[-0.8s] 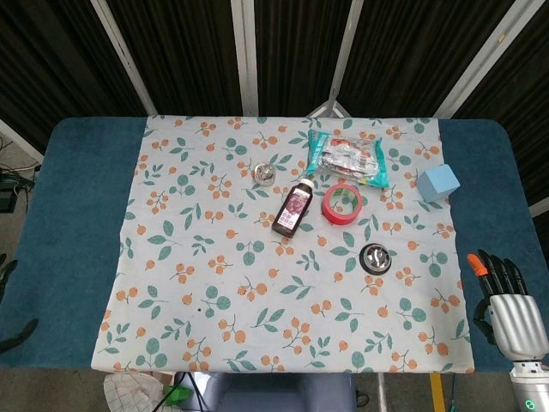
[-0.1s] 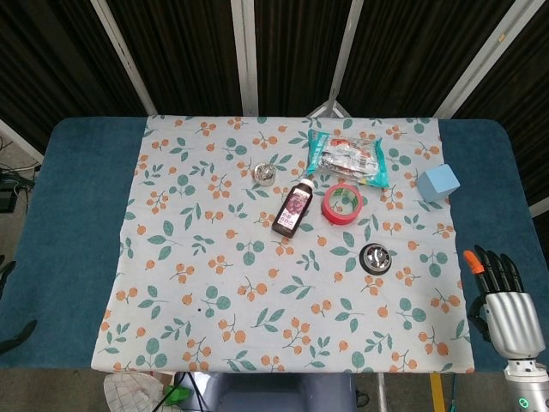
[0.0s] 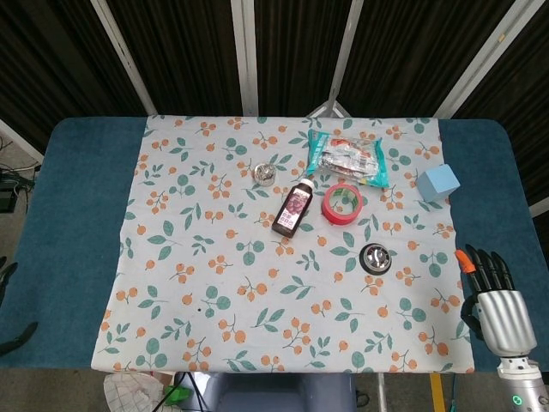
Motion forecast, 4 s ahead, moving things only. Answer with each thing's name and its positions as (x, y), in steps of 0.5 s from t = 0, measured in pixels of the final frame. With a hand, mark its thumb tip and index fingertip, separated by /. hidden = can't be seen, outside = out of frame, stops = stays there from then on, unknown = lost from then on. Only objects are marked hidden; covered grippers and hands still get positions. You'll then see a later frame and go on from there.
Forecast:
right robot hand: (474, 298)/(458, 251) (413, 281)/(394, 240) (397, 264)/(381, 228) (382, 252)/(370, 220) (377, 256)/(364, 227) (374, 259)/(361, 230) (374, 258)/(360, 230) (401, 240)/(386, 204) (442, 273)/(424, 231)

